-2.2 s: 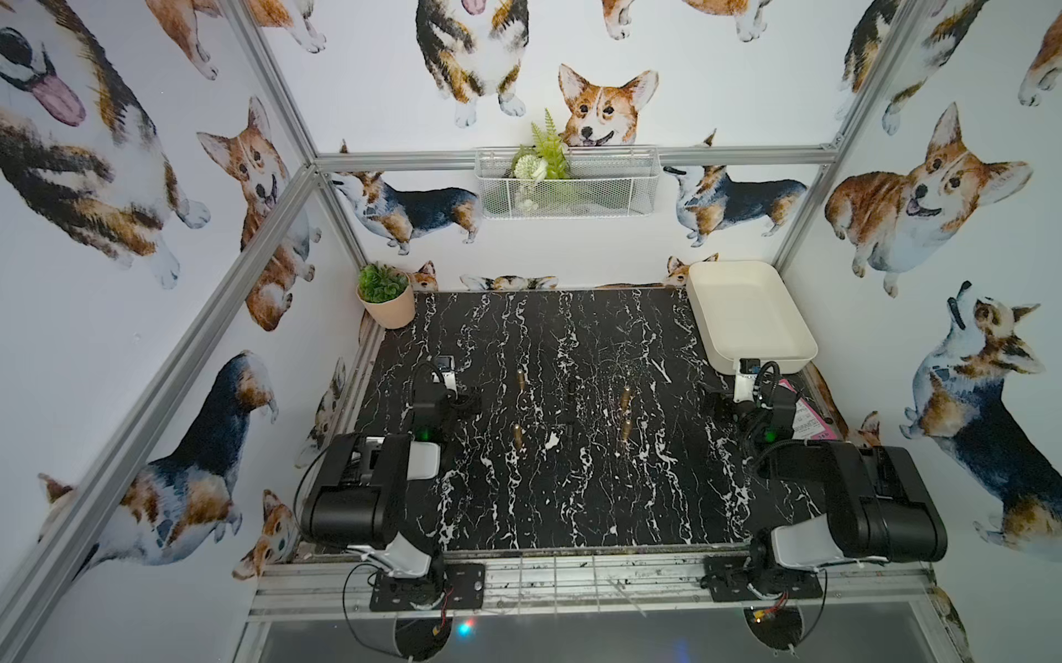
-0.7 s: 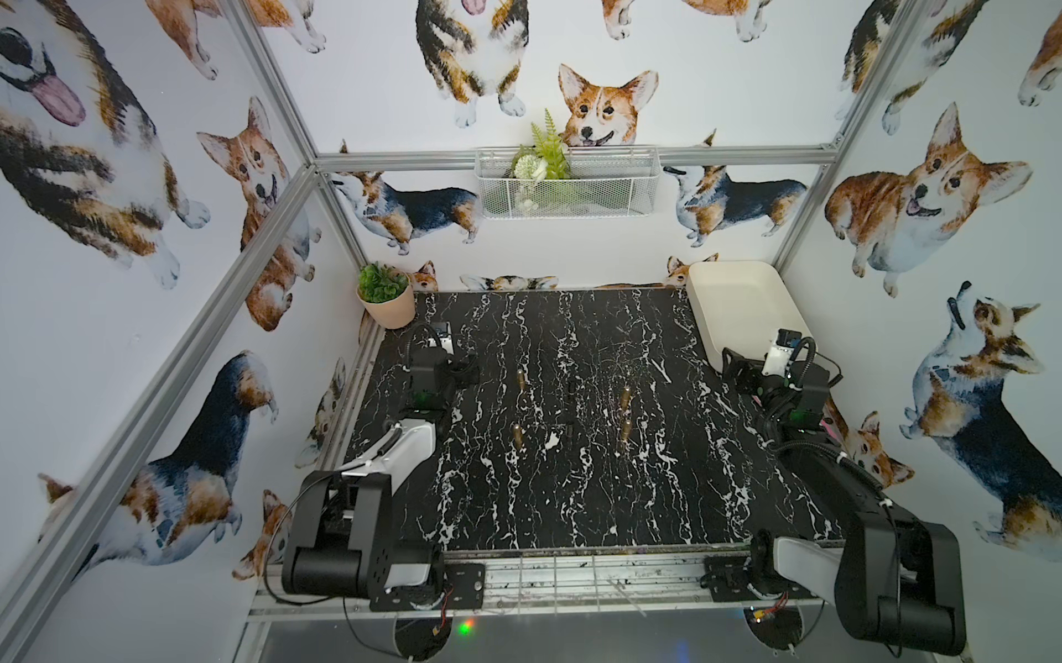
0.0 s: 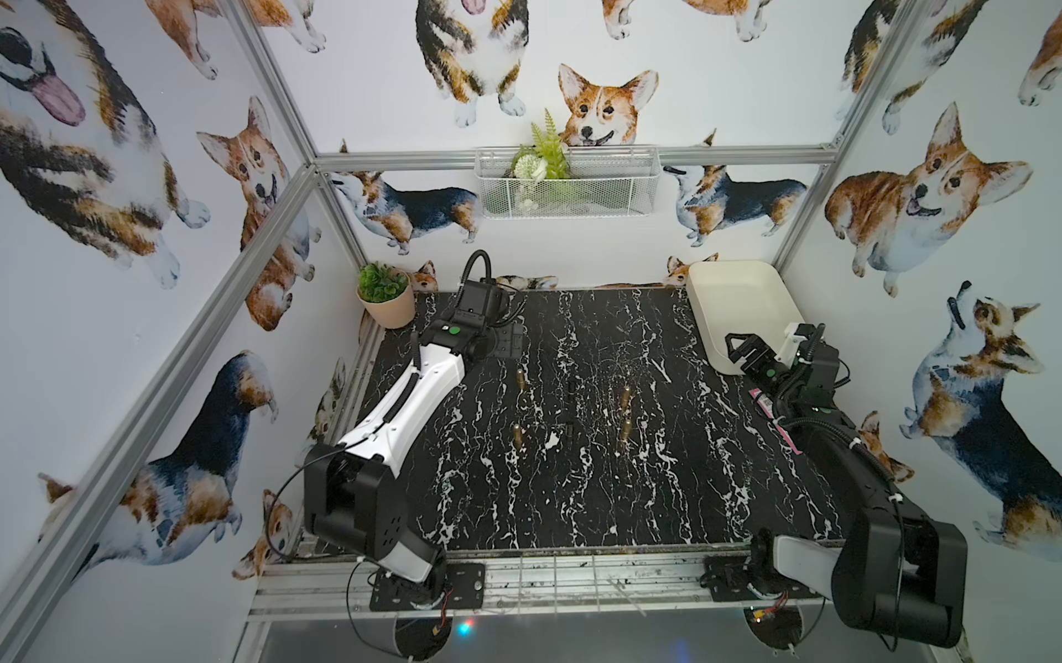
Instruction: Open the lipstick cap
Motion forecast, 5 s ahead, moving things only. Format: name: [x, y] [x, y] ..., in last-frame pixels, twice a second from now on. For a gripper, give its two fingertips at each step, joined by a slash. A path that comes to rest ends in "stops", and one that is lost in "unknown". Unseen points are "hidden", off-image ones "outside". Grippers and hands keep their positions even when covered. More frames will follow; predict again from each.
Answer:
gold lipstick cap: [521, 378] [521, 378] [521, 378] [521, 378] [521, 378] [521, 378] [521, 378] [529, 377] [549, 375] [569, 373] [578, 393]
gold lipstick body: [521, 383] [521, 383] [521, 383] [521, 383] [521, 383] [521, 383] [521, 383] [530, 382] [551, 380] [573, 378] [583, 398]
left gripper: [509, 338]/[506, 355] [531, 345]/[514, 343] [535, 364]/[515, 364] [532, 371]/[514, 371] [530, 373]/[513, 373] [528, 375]/[514, 375] [527, 376]/[516, 376] [533, 375]/[524, 376] [552, 371]/[543, 374] [571, 368]/[563, 373] [580, 389]/[571, 393]
right gripper: [730, 358]/[727, 336] [714, 370]/[705, 348] [700, 384]/[694, 364] [691, 388]/[686, 368] [688, 390]/[683, 370] [687, 391]/[682, 371] [686, 392]/[681, 373] [671, 397]/[665, 378] [635, 406]/[631, 390] [599, 416]/[597, 403] [583, 415]/[586, 400]

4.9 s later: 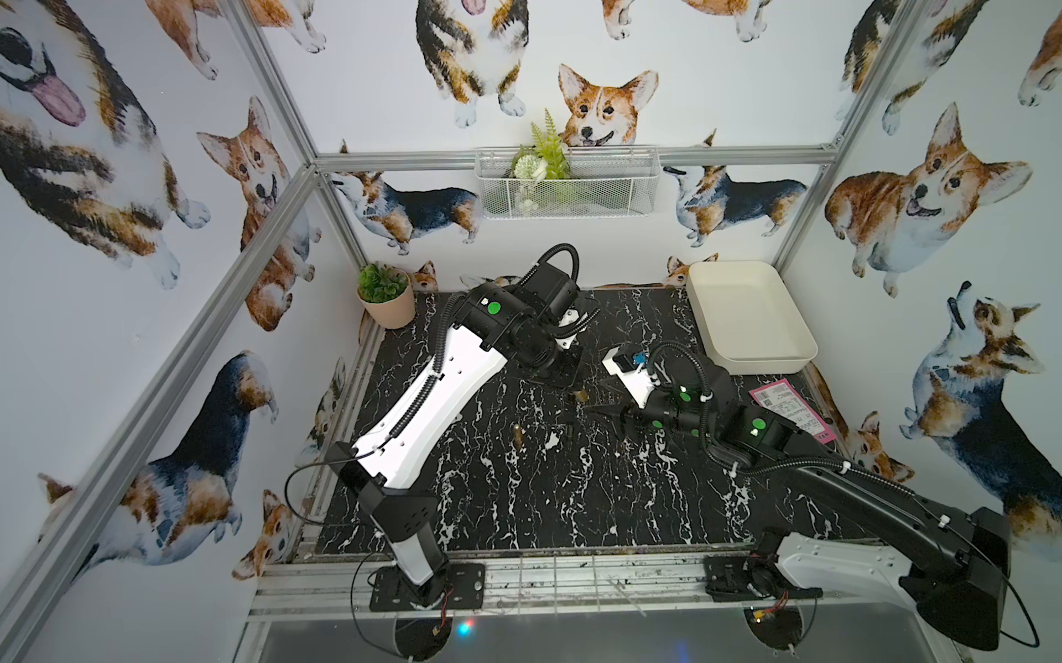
gold lipstick cap: [577, 393] [581, 396] [581, 394] [575, 386] [569, 377] [563, 368] [540, 368] [518, 368] [505, 372] stops
gold lipstick body: [582, 398] [586, 399] [586, 399] [590, 399] [594, 399] [597, 399] [607, 395] [617, 391] stops
left gripper: [579, 388]/[571, 393] [582, 391]/[574, 396] [584, 391]/[576, 396] [578, 382]/[570, 387] [572, 373]/[564, 378] [566, 365]/[558, 370] [544, 365]/[535, 368] [523, 366]/[513, 367] [510, 370]/[500, 370] stops
right gripper: [584, 416]/[586, 401] [579, 409]/[586, 396] [582, 404]/[589, 398] [587, 406]/[594, 399] [591, 408]/[599, 400] [596, 409]/[604, 401] [605, 407]/[614, 398] [615, 404]/[625, 394] stops

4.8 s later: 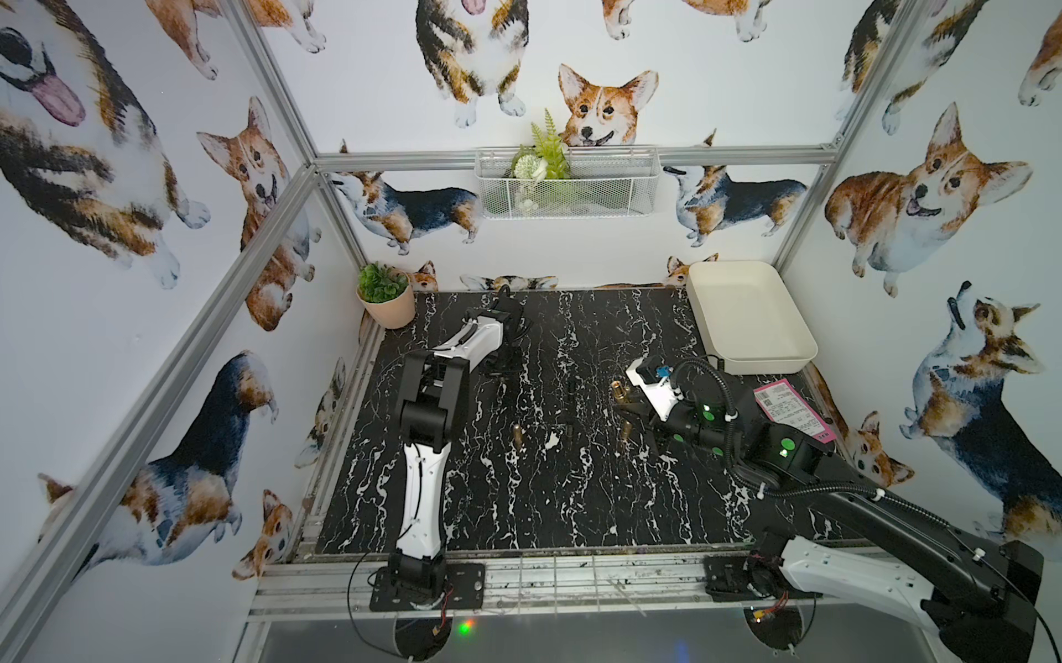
gold lipstick body: [619, 393] [618, 393] [613, 390] [604, 390] [597, 390] [595, 390] [593, 390] [590, 388] [586, 385] [566, 374] [544, 369]
left gripper: [509, 375]/[494, 375] [513, 370]/[497, 370] [539, 346]/[525, 352] [573, 353]/[561, 364] [595, 371]/[583, 383] [592, 374]/[580, 384] [590, 377]/[579, 386] [588, 379]/[579, 385] [586, 376]/[577, 381] [569, 364]/[559, 367] [548, 360]/[538, 361]
right gripper: [617, 404]/[627, 396] [617, 404]/[627, 396] [613, 401]/[621, 393] [604, 398]/[611, 389] [597, 396]/[604, 388] [595, 397]/[603, 389] [593, 398]/[601, 390] [590, 399]/[600, 388] [587, 400]/[600, 387] [598, 402]/[611, 388] [614, 406]/[625, 393]

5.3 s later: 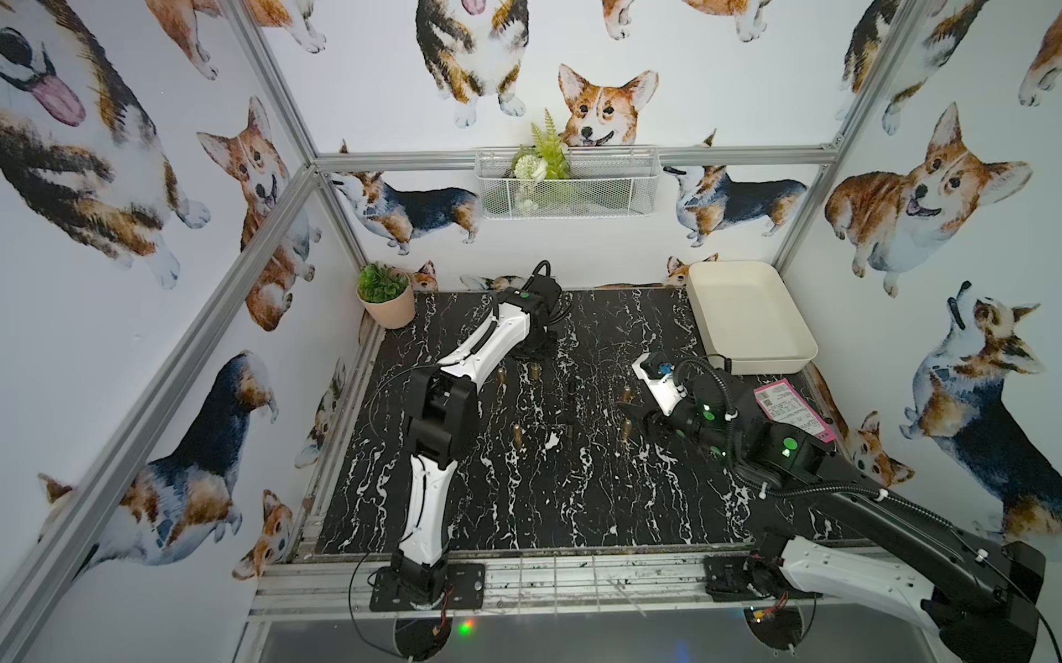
left gripper: [539, 365]/[529, 365] [535, 369]/[525, 369] [533, 372]/[523, 372] [530, 376]/[520, 376] [531, 377]/[521, 376] [533, 379]/[523, 377] [534, 381]/[524, 378] [536, 381]/[522, 377] [543, 369]/[525, 366] [551, 348]/[533, 348] [571, 362]/[553, 362]

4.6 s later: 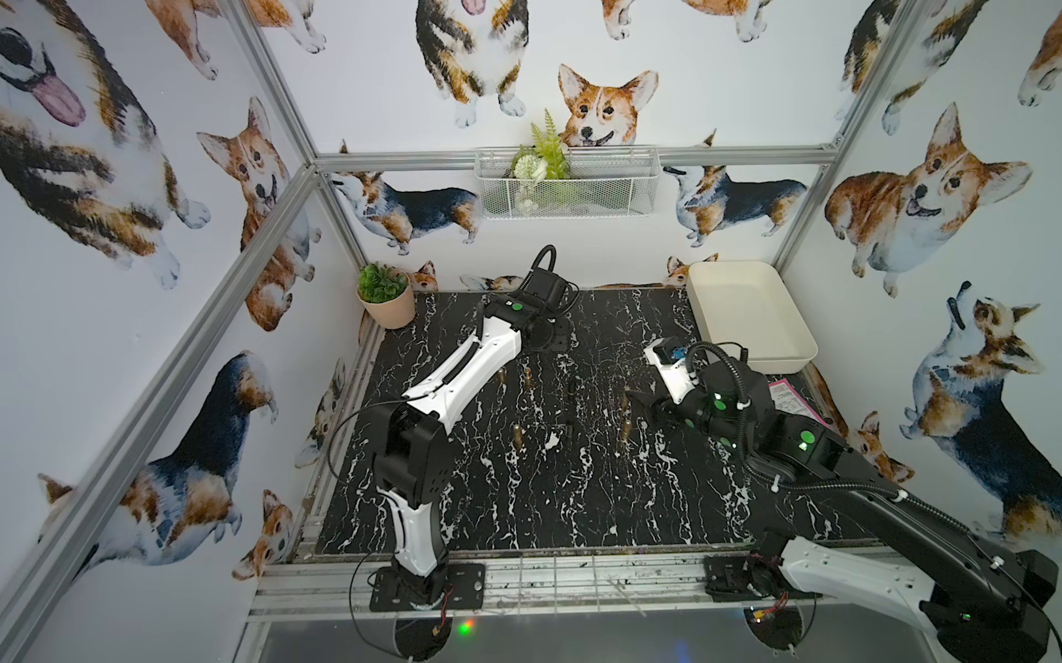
black lipstick cap: [571, 385] [571, 385] [571, 385] [571, 385] [571, 385] [574, 375] [595, 373] [620, 384] stops
black and gold lipstick body: [571, 391] [571, 391] [571, 391] [571, 391] [571, 391] [574, 381] [598, 380] [626, 392] stops
left gripper: [559, 350]/[541, 350] [573, 364]/[555, 364] [583, 376]/[565, 376] [580, 380]/[565, 380] [578, 381]/[567, 381] [580, 371]/[570, 371] [599, 367]/[589, 369] [621, 377]/[613, 382] stops
right gripper: [627, 401]/[636, 388] [642, 407]/[649, 392] [653, 412]/[660, 397] [650, 413]/[657, 398] [649, 413]/[655, 398] [646, 414]/[653, 399] [634, 413]/[643, 398] [622, 410]/[635, 396] stops

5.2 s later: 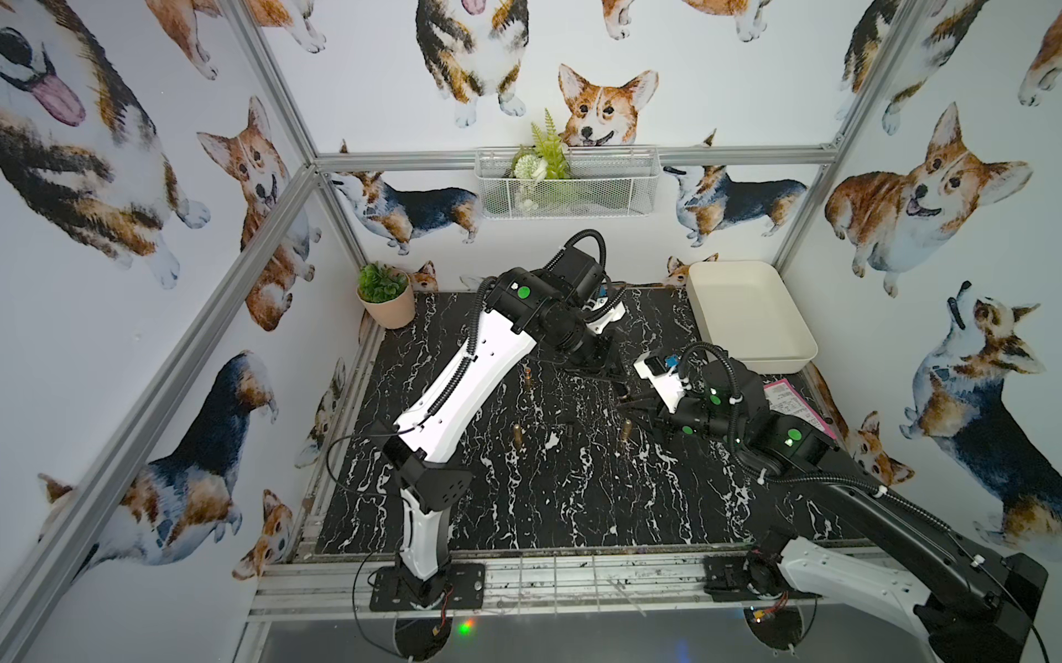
black lipstick cap: [617, 383] [607, 374] [596, 364] [585, 361] [575, 361] [567, 366] [561, 375] stops
black and gold lipstick body: [626, 396] [623, 398] [621, 400] [632, 396] [650, 387] [661, 385] stops
left gripper: [619, 376]/[611, 381] [608, 366]/[600, 372] [598, 356]/[589, 363] [588, 354]/[579, 359] [579, 356]/[569, 357] [572, 361]/[562, 361] [566, 371]/[556, 370] [563, 376]/[553, 374] [564, 376]/[553, 375] [565, 373]/[551, 372] [565, 356]/[547, 354]
right gripper: [626, 406]/[634, 398] [624, 410]/[633, 401] [623, 413]/[632, 405] [633, 410]/[644, 402] [650, 403]/[661, 395] [660, 401]/[671, 392] stops

